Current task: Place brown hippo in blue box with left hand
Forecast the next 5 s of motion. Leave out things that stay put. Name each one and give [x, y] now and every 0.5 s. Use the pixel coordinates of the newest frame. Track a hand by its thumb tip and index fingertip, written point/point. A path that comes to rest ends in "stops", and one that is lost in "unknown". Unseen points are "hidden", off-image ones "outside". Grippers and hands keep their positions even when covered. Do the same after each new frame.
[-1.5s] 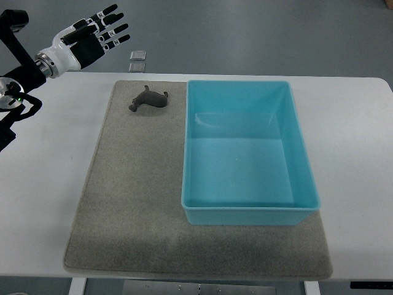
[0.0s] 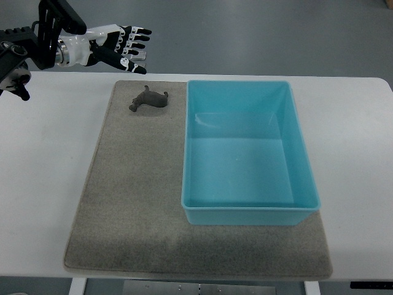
brown toy hippo: [150, 99] [150, 99] [150, 99] [150, 99] [149, 100] [149, 101] [151, 96] [146, 75] [163, 61] [202, 92] [233, 124]
left robot hand: [146, 72]/[151, 32] [142, 93]/[155, 52] [142, 107]/[159, 67] [145, 110]/[161, 77] [148, 109]/[160, 85] [150, 108]/[160, 94] [153, 103]/[161, 90] [147, 83]/[156, 69] [163, 70]/[177, 56] [199, 101]/[216, 88] [230, 129]/[250, 113]

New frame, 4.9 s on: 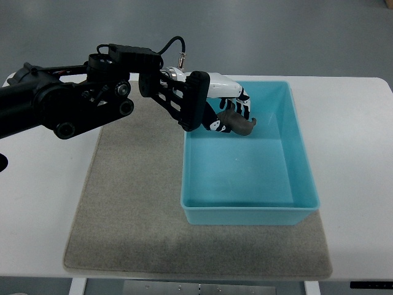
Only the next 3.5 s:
brown toy hippo: [234, 122] [232, 130] [230, 139] stops
left robot hand: [229, 130]/[247, 119] [233, 125]/[258, 94] [237, 121]/[269, 69] [195, 99]/[224, 54] [142, 72]/[166, 41] [100, 55]/[123, 34] [89, 50]/[113, 32] [88, 52]/[112, 33]

